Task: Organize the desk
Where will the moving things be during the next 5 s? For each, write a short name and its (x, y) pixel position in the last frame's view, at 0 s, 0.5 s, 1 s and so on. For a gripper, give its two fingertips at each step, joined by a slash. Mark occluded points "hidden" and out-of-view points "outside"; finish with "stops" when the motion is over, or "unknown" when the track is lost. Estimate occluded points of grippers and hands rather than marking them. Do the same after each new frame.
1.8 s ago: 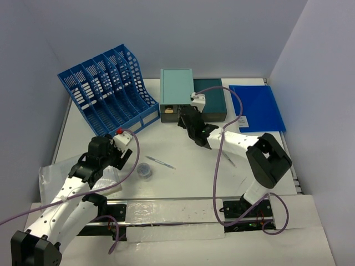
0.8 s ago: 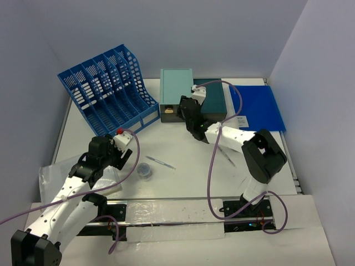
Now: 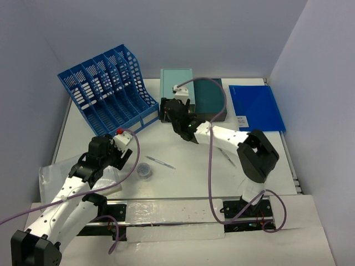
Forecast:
small clear drawer: (169, 93) (169, 93) (169, 96) (170, 107) (170, 118) stops
light blue pen: (161, 162) (161, 162) (161, 162) (161, 162) (161, 162) (161, 162) (161, 162) hidden hidden (172, 108) (172, 114)
robot's right gripper: (163, 109)/(177, 110) (163, 110)/(175, 110) (166, 111)/(173, 111) (166, 131)/(174, 130) (163, 146)/(178, 141) (158, 163)/(170, 154) (163, 165)/(169, 161) (169, 174)/(169, 174) (164, 132)/(164, 132) (171, 116)/(171, 116) (173, 123)/(173, 123)

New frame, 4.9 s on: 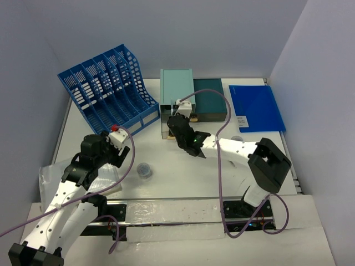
light blue pen: (172, 114) (172, 117) (173, 120) (173, 124) stops
grey pen: (226, 156) (226, 156) (226, 156) (226, 156) (226, 156) (221, 157) (210, 160) (192, 143) (171, 117) (169, 121) (167, 123)
robot's left gripper: (113, 144)/(126, 153) (113, 144)/(126, 154) (113, 144)/(126, 154) (113, 144)/(126, 154) (113, 144)/(126, 153) (113, 144)/(126, 153) (113, 144)/(126, 154) (113, 144)/(126, 154) (112, 144)/(125, 153) (98, 122)/(115, 134) (65, 143)/(91, 156)
robot's right gripper: (173, 121)/(173, 121) (174, 125)/(174, 125) (171, 126)/(185, 125) (211, 139)/(224, 140) (210, 145)/(223, 146) (211, 150)/(220, 151) (210, 154)/(210, 154) (195, 119)/(195, 119) (173, 103)/(173, 103) (167, 114)/(169, 113) (166, 119)/(177, 117)

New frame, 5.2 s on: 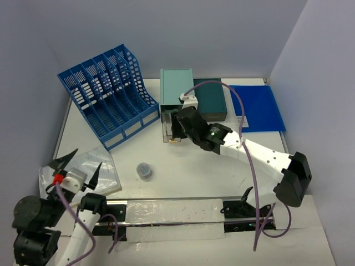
small clear drawer: (171, 122) (171, 122) (171, 118) (170, 104) (169, 93) stops
grey pen: (166, 124) (166, 124) (165, 121) (165, 108) hidden hidden hidden hidden hidden hidden hidden
robot's left gripper: (79, 148)/(101, 160) (86, 149)/(107, 159) (85, 149)/(107, 159) (85, 141)/(106, 151) (87, 138)/(106, 147) (90, 141)/(109, 151) (99, 137)/(116, 148) (103, 132)/(120, 143) (105, 131)/(121, 142) stops
robot's right gripper: (172, 128)/(183, 126) (171, 146)/(178, 146) (168, 137)/(174, 137) (170, 119)/(176, 120) (169, 109)/(174, 109) (173, 106)/(178, 106) (181, 115)/(195, 118) (191, 120)/(202, 127) (194, 114)/(198, 123) (196, 114)/(197, 121) (196, 115)/(196, 120)

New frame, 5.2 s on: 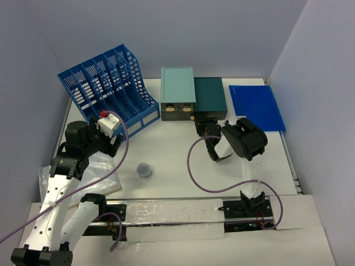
wide clear drawer: (194, 102) (194, 104) (195, 118) (196, 121) stops
robot's left gripper: (107, 131)/(122, 142) (106, 130)/(122, 142) (106, 130)/(122, 142) (110, 131)/(125, 144) (134, 142)/(141, 159) (142, 156)/(146, 173) (145, 164)/(147, 182) (145, 164)/(148, 177) (153, 146)/(156, 158) (175, 118)/(180, 128) (176, 121)/(182, 131)
robot's right gripper: (196, 115)/(196, 119) (196, 117)/(196, 121) (198, 133)/(199, 137) (191, 134)/(196, 144) (186, 135)/(199, 141) (198, 134)/(215, 139) (204, 138)/(222, 141) (205, 137)/(223, 140) (222, 134)/(239, 140) (231, 134)/(247, 142) (233, 136)/(249, 145)

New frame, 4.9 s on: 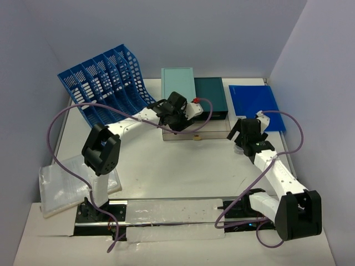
small paper clip jar: (241, 146) (241, 146) (241, 146) (241, 146) hidden hidden hidden (205, 126) stops
robot's left gripper: (176, 120)/(182, 130) (175, 121)/(181, 132) (175, 118)/(183, 132) (176, 109)/(185, 125) (158, 120)/(168, 137) (134, 124)/(146, 140) (127, 124)/(140, 139) (127, 124)/(140, 139) (128, 125)/(141, 140) (125, 124)/(139, 139) (124, 124)/(137, 138)
robot's right gripper: (233, 135)/(249, 145) (236, 137)/(251, 147) (238, 137)/(252, 149) (236, 142)/(248, 153) (239, 141)/(248, 150) (240, 111)/(250, 119) (198, 117)/(209, 118) (198, 126)/(210, 128) (201, 115)/(217, 116) (203, 139)/(212, 141) (196, 140)/(202, 143)

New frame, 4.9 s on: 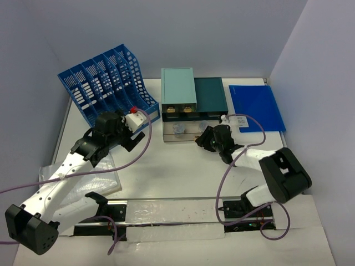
wide clear drawer: (196, 122) (195, 114) (194, 105) stops
small paper clip jar: (179, 129) (178, 120) hidden hidden hidden hidden hidden hidden hidden hidden hidden
small paper clip jar: (205, 127) (203, 119) hidden hidden hidden hidden hidden hidden hidden hidden hidden
blue folder: (256, 109) (256, 109) (256, 109) (256, 109) (256, 109) (256, 109) (256, 109) (256, 108) (257, 104) (257, 99) (259, 94)
robot's right gripper: (196, 140)/(202, 143) (193, 128)/(199, 131) (192, 118)/(198, 121) (194, 117)/(201, 121) (215, 121)/(222, 128) (251, 127)/(252, 136) (247, 128)/(247, 136) (246, 122)/(246, 129) (246, 116)/(246, 122) (246, 101)/(246, 107) (247, 92)/(247, 97)

